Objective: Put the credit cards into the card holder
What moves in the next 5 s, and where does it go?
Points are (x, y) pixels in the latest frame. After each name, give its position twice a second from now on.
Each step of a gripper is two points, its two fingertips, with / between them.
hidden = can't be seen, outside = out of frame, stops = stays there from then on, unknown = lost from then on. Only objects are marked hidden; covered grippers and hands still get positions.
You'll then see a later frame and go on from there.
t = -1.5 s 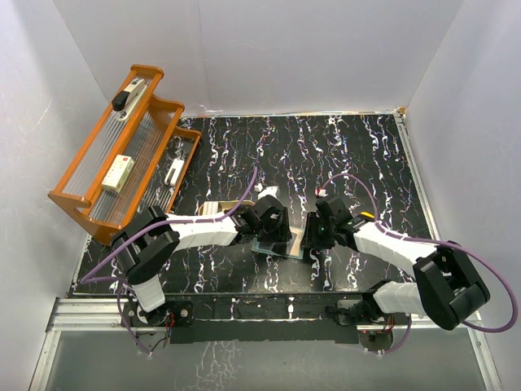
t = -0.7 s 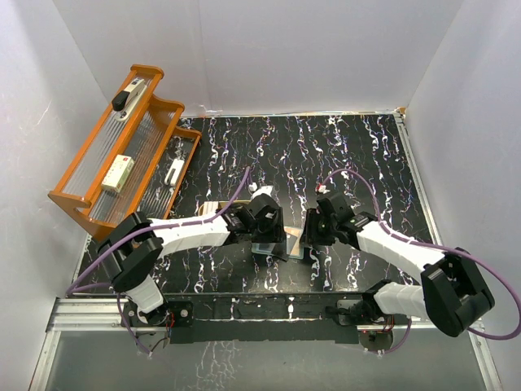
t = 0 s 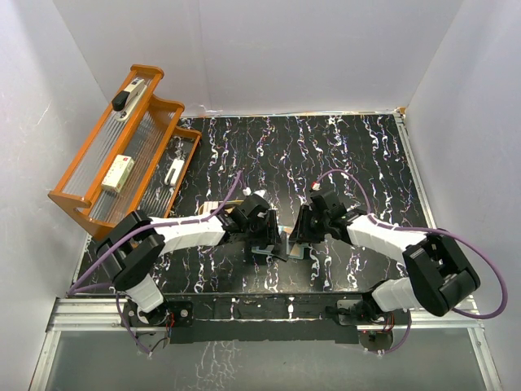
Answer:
robot's left gripper: (268, 244)/(281, 243) (274, 247)/(287, 245) (278, 248)/(288, 246) (269, 250)/(281, 247) (274, 253)/(285, 249) (279, 252)/(283, 251) (280, 248)/(281, 248) (279, 246)/(280, 246) (282, 244)/(283, 244) (283, 244)/(285, 244) (286, 243)/(287, 242)
robot's right gripper: (290, 237)/(297, 239) (289, 236)/(295, 238) (289, 236)/(294, 238) (289, 236)/(295, 238) (289, 236)/(294, 238) (288, 237)/(293, 238) (288, 237)/(293, 238) (293, 238)/(302, 239) (301, 238)/(316, 240) (303, 242)/(311, 243) (304, 242)/(310, 243)

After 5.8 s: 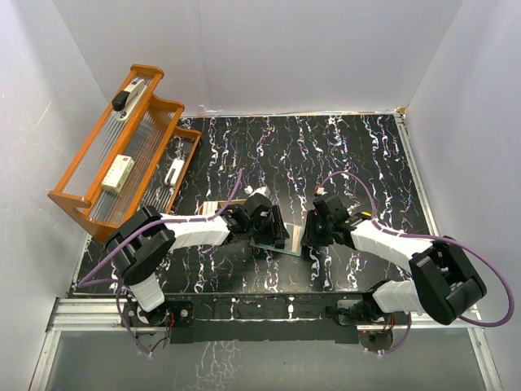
green card holder: (277, 237) (276, 236) (275, 235) (282, 243) stops
black credit card: (282, 237) (283, 237) (286, 237) (294, 242) (296, 244) (296, 245) (296, 245) (296, 245) (296, 245) (297, 243) hidden
robot's left gripper: (275, 238)/(288, 235) (277, 237)/(291, 236) (282, 236)/(293, 236) (288, 244)/(301, 245) (272, 238)/(288, 238) (249, 246)/(269, 244) (248, 255)/(267, 253) (250, 254)/(268, 252) (251, 254)/(269, 251) (259, 253)/(276, 249) (271, 246)/(286, 242)
robot's right gripper: (302, 242)/(307, 242) (301, 241)/(305, 242) (300, 239)/(304, 240) (305, 242)/(314, 242) (302, 240)/(319, 240) (295, 237)/(312, 236) (300, 242)/(316, 240) (311, 240)/(321, 239) (314, 238)/(320, 237) (314, 244)/(317, 244) (311, 245)/(313, 245)

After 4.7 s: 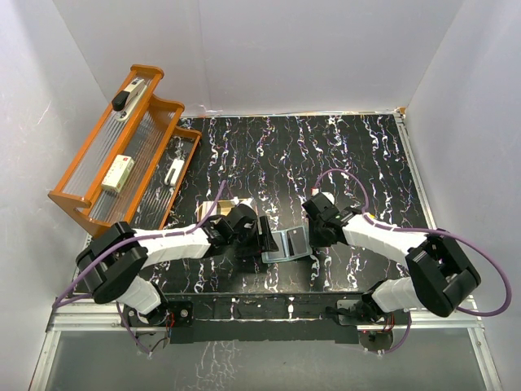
green card holder: (286, 244) (279, 246) (273, 247) (269, 246) (266, 245) (264, 247) (262, 248) (263, 249) (268, 249) (272, 248) (274, 248)
robot's left gripper: (262, 252)/(278, 249) (281, 245)/(295, 241) (281, 248)/(294, 245) (261, 233)/(275, 232) (225, 245)/(227, 245) (237, 249)/(239, 249) (254, 253)/(255, 253) (260, 255)/(261, 255) (263, 253)/(265, 253) (272, 253)/(274, 253) (272, 253)/(274, 253)
robot's right gripper: (312, 244)/(314, 244) (304, 244)/(306, 244) (293, 243)/(295, 242) (293, 244)/(295, 243) (294, 244)/(296, 244) (292, 244)/(294, 244) (283, 252)/(284, 252) (277, 250)/(282, 248) (278, 246)/(283, 246) (287, 248)/(295, 248) (292, 247)/(298, 245)

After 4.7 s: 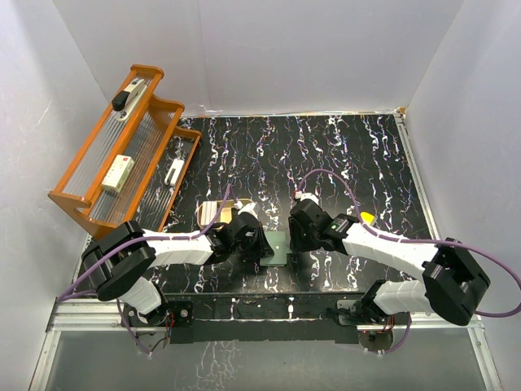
robot's right gripper: (291, 247)/(300, 245) (292, 247)/(296, 246) (283, 246)/(285, 246) (278, 244)/(280, 244) (277, 243)/(279, 243) (276, 243)/(278, 243) (272, 243)/(274, 243) (275, 235)/(283, 234) (278, 241)/(283, 240) (278, 248)/(282, 248) (276, 248)/(280, 248)

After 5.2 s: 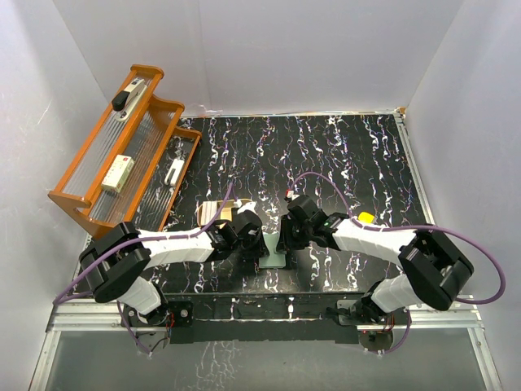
robot's left gripper: (267, 253)/(269, 253) (267, 253)/(269, 253) (268, 253)/(269, 253) (268, 253)/(270, 252) (268, 253)/(270, 252) (268, 253)/(270, 252) (268, 253)/(270, 252) (262, 252)/(267, 251) (236, 217)/(265, 215) (215, 206)/(244, 206) (203, 221)/(230, 221)
robot's right gripper: (277, 248)/(280, 248) (276, 248)/(279, 248) (276, 247)/(279, 247) (277, 247)/(280, 247) (276, 248)/(279, 248) (275, 248)/(278, 248) (276, 250)/(279, 250) (275, 248)/(278, 247) (272, 221)/(295, 218) (289, 201)/(319, 200) (286, 208)/(314, 207)

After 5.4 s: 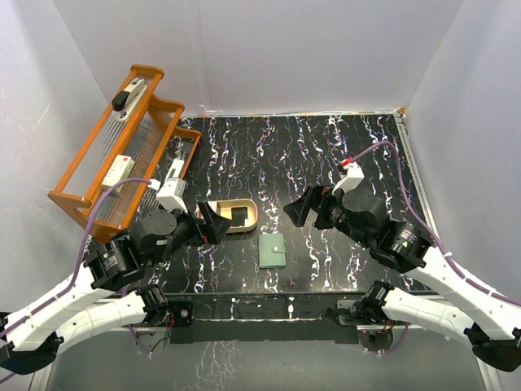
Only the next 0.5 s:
robot's left gripper: (204, 220)/(232, 220) (207, 208)/(236, 209)
robot's right gripper: (285, 206)/(312, 205) (280, 196)/(308, 195)

